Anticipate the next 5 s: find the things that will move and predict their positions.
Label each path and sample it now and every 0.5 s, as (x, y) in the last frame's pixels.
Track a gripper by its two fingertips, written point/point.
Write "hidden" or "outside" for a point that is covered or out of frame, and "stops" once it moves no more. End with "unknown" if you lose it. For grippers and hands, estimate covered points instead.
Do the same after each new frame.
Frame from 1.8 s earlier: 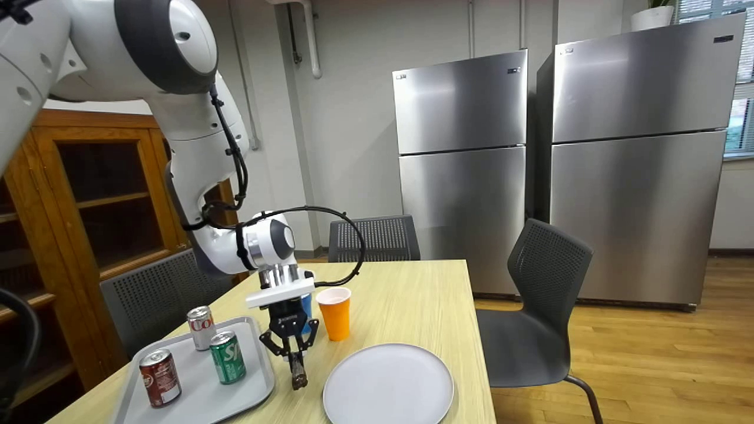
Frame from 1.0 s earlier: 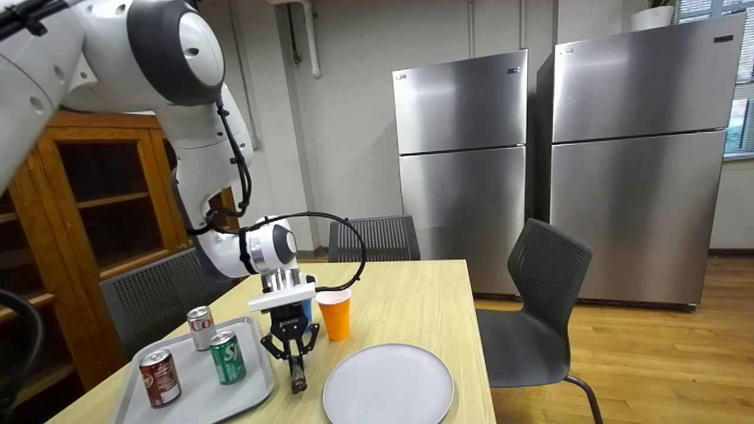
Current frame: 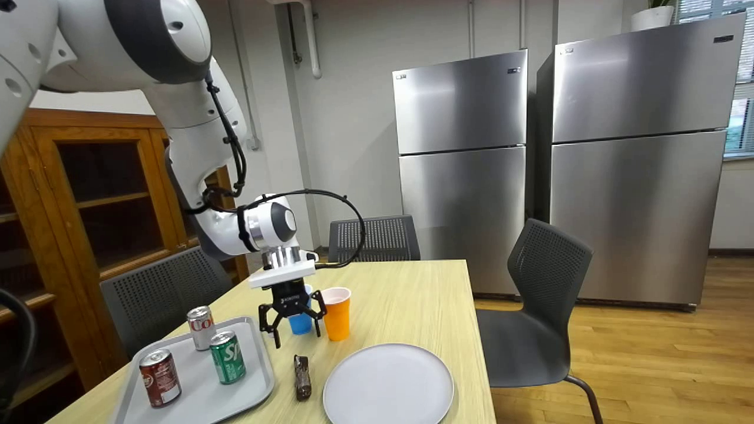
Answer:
gripper: (318, 336)/(281, 347) (308, 312)/(270, 323) (283, 295)/(244, 306) (256, 294)/(216, 305) (249, 304)/(208, 314) (245, 317)/(204, 327) (241, 330)/(200, 340) (241, 341)/(200, 350) (243, 343)/(202, 352) (244, 343)/(205, 351) (241, 344)/(215, 349)

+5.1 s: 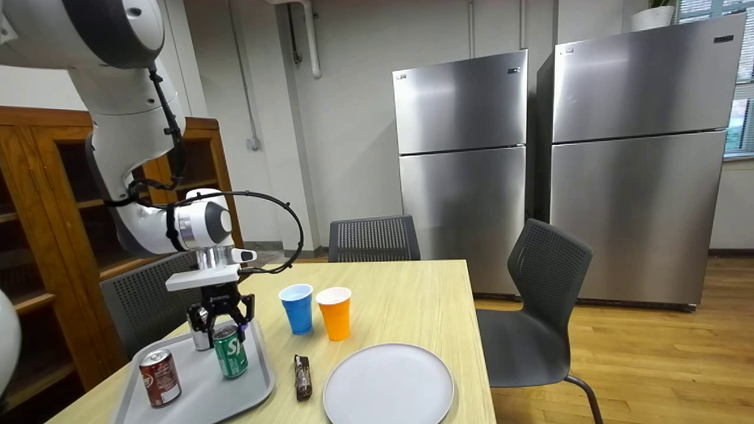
green Sprite can: (230, 352) (249, 328) (271, 307) (315, 306) (354, 313) (375, 330) (386, 346) (393, 352) (400, 357) stops
gripper: (242, 340)/(216, 346) (251, 312)/(226, 318) (283, 296)/(258, 301) (328, 297)/(304, 300) (367, 305)/(342, 306) (387, 324)/(362, 322) (398, 341)/(374, 337) (408, 349)/(385, 343) (415, 352)/(392, 346) (423, 339)/(390, 331) (418, 313)/(385, 307)

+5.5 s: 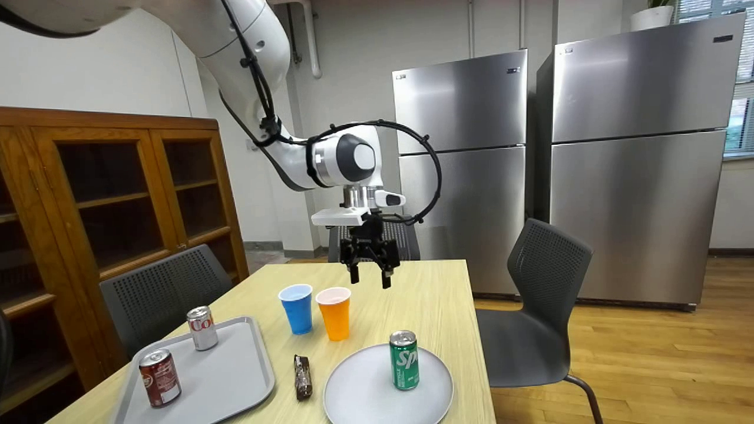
gripper: (388, 288)/(357, 284) (351, 275)/(321, 273) (311, 272)/(281, 272) (273, 270)/(242, 272) (243, 277)/(210, 280) (227, 288)/(193, 293) (216, 299)/(181, 305) (215, 308)/(181, 314) (216, 312)/(183, 318) stops

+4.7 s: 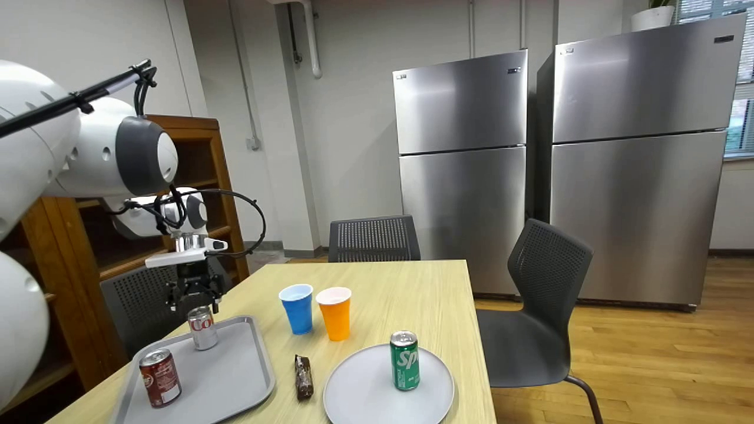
silver Diet Coke can: (203, 329) (203, 329) (210, 319) (221, 306) (245, 297) (272, 302) (300, 316) (320, 332) (337, 347) (354, 362) (359, 377)
gripper: (217, 312)/(183, 318) (213, 317)/(189, 321) (215, 315)/(192, 319) (231, 296)/(209, 299) (254, 287)/(233, 290) (279, 292)/(258, 294) (307, 305)/(285, 306) (334, 326)/(312, 325) (351, 341)/(329, 338) (362, 353)/(340, 348) (368, 367)/(347, 360)

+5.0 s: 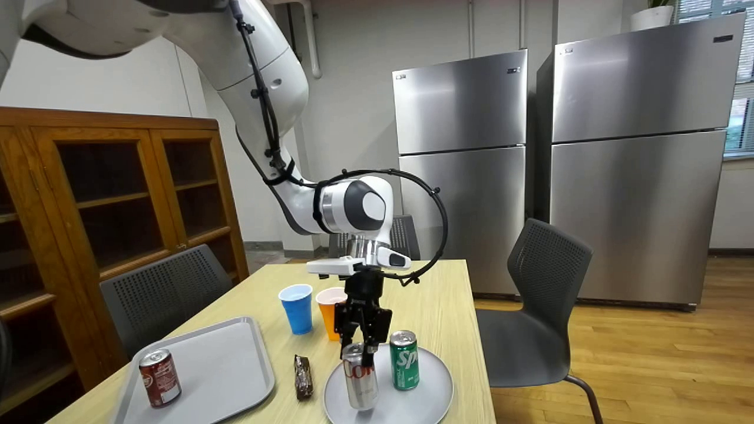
gripper: (368, 367)/(347, 360) (366, 374)/(346, 366) (368, 371)/(348, 362) (374, 367)/(348, 356) (377, 350)/(349, 339) (357, 320)/(329, 312) (316, 302)/(287, 298) (270, 296)/(239, 294) (229, 299)/(193, 301) (198, 318)/(159, 322) (179, 337)/(137, 343)

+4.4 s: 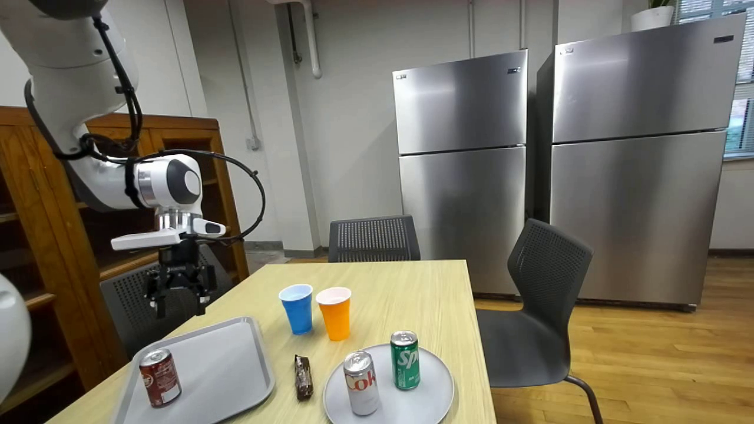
dark red Dr Pepper can: (160, 378) (160, 378) (160, 378) (160, 378) (160, 378) (160, 378) (163, 375) (175, 360) (199, 338) (233, 322) (268, 314)
gripper: (203, 313)/(164, 317) (182, 334)/(141, 339) (174, 351)/(129, 358) (174, 362)/(130, 370) (177, 364)/(135, 372) (183, 362)/(143, 370) (180, 363)/(154, 368) (189, 351)/(163, 356) (214, 328)/(190, 331) (247, 311)/(225, 313) (279, 306)/(259, 306)

